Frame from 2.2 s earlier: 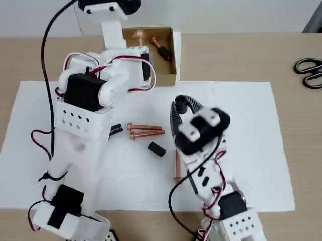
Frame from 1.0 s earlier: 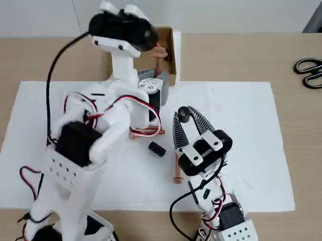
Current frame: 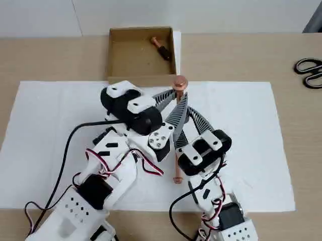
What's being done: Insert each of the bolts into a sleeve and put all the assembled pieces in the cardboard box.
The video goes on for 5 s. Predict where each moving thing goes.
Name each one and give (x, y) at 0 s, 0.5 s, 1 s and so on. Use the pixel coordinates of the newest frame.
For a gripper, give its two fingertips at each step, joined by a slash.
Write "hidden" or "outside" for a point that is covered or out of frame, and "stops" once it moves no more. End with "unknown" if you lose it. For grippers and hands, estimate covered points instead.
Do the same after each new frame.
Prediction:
copper bolt: (180, 94) (180, 99) (181, 98) (184, 100) (179, 114) (185, 122) (194, 121) (204, 113) hidden hidden hidden
black sleeve: (184, 114) (184, 114) (184, 114) hidden hidden (185, 122) (194, 123) (204, 115) hidden hidden hidden
left gripper: (176, 91)/(187, 93) (176, 95)/(187, 98) (178, 94)/(189, 97) (181, 97)/(190, 100) (171, 110)/(187, 117) (148, 101)/(176, 117) (109, 90)/(122, 94) (83, 103)/(87, 103) (84, 105)/(88, 106) (86, 106)/(89, 106) (87, 107)/(90, 107)
right gripper: (176, 113)/(188, 106) (176, 113)/(189, 106) (176, 113)/(189, 106) (176, 113)/(189, 107) (175, 114)/(187, 107) (177, 118)/(190, 111) (186, 117)/(199, 112) (191, 88)/(205, 83) (170, 47)/(182, 42) (149, 35)/(161, 30) (148, 42)/(160, 36)

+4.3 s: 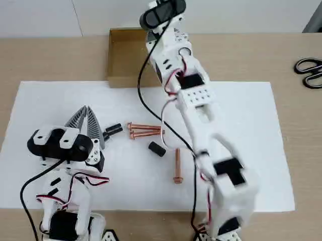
left gripper: (85, 105)/(89, 106) (86, 107)/(90, 107) (87, 108)/(91, 108) (89, 109)/(92, 109) (77, 116)/(81, 116) (55, 125)/(60, 125) (19, 137)/(23, 136) (10, 144)/(15, 142) (12, 147)/(17, 145) stops
right gripper: (150, 33)/(161, 28) (148, 39)/(160, 33) (147, 45)/(159, 39) (145, 52)/(158, 44) (155, 61)/(169, 54) (159, 75)/(173, 69) (143, 119)/(157, 110) (144, 148)/(157, 138) (148, 150)/(160, 140) (152, 153)/(163, 143) (153, 155)/(161, 145)

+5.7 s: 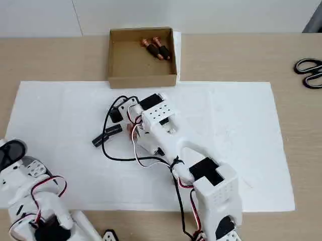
copper bolt: (144, 129) (144, 129) (144, 129) (144, 129) (144, 129) (144, 129) (144, 129) (144, 129) (144, 128) (148, 113) (154, 88)
copper bolt: (146, 136) (146, 136) (146, 136) (146, 136) (146, 136) (146, 136) (146, 136) (149, 144) (153, 153) (154, 155) (154, 155)
left gripper: (12, 147)/(16, 145) (43, 148)/(49, 148) (81, 137)/(90, 137) (118, 125)/(131, 126) (127, 125)/(140, 128) (130, 124)/(140, 128) (132, 123)/(138, 130) (135, 122)/(136, 135) (139, 122)/(135, 133) (143, 107)/(143, 111) (148, 82)/(154, 81)
right gripper: (155, 155)/(162, 146) (165, 136)/(173, 128) (192, 148)/(202, 143) (220, 160)/(232, 158) (224, 165)/(235, 163) (223, 166)/(235, 164) (223, 166)/(235, 164) (223, 167)/(235, 165) (223, 168)/(234, 166) (220, 159)/(232, 157) (215, 145)/(227, 142)

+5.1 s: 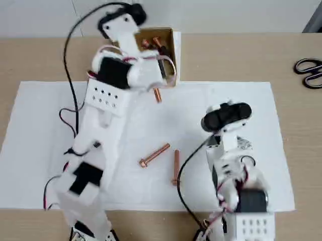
black sleeve: hidden (218, 119) (206, 117) (201, 110) hidden hidden hidden hidden (201, 110) (197, 118) (211, 117)
copper bolt: (154, 85) (160, 66) (169, 63) (182, 75) (189, 81) (193, 85) (197, 88) (196, 102) (200, 107) (197, 116) (211, 115)
left gripper: (149, 78)/(156, 77) (157, 66)/(165, 65) (165, 61)/(176, 61) (177, 71)/(189, 71) (184, 77)/(196, 78) (189, 80)/(200, 82) (194, 84)/(204, 87) (192, 99)/(202, 102) (182, 97)/(198, 105) (166, 89)/(194, 104) (101, 94)/(106, 94)
right gripper: (214, 144)/(227, 140) (212, 122)/(225, 119) (199, 114)/(211, 110) (193, 108)/(206, 102) (192, 107)/(205, 101) (192, 107)/(205, 101) (191, 107)/(204, 102) (191, 107)/(203, 102) (194, 108)/(207, 102) (190, 114)/(204, 107) (199, 94)/(212, 90)

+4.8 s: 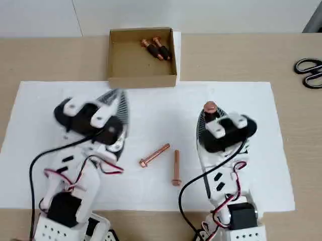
black sleeve: (211, 117) hidden hidden hidden hidden hidden hidden (146, 66) stops
copper bolt: (211, 115) hidden hidden hidden hidden hidden hidden (146, 66) stops
left gripper: (118, 89)/(123, 90) (68, 102)/(72, 102) (17, 117)/(21, 117) (14, 118)/(18, 118) (9, 128)/(11, 127) (2, 140)/(3, 138) (0, 150)/(0, 147) outside outside outside outside
right gripper: (203, 111)/(217, 106) (191, 61)/(203, 56) (149, 50)/(160, 45) (141, 62)/(152, 56) (137, 68)/(149, 60) (134, 71)/(149, 62) (127, 76)/(142, 67) (111, 109)/(123, 98) (104, 137)/(115, 125) (109, 138)/(118, 126) (111, 137)/(116, 124)

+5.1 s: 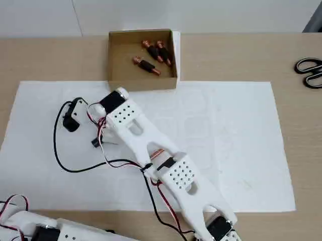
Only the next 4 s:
black sleeve: (101, 140) (95, 143) stops
left gripper: outside outside outside (21, 149)/(26, 148) (48, 134)/(54, 132) (76, 118)/(81, 117) (87, 111)/(93, 111) stops
right gripper: (112, 137)/(116, 124) (107, 141)/(110, 129) (125, 117)/(130, 107) (147, 94)/(156, 87) (168, 107)/(177, 100) (190, 120)/(198, 113) (198, 126)/(207, 118) (197, 124)/(206, 117) (194, 124)/(203, 116)

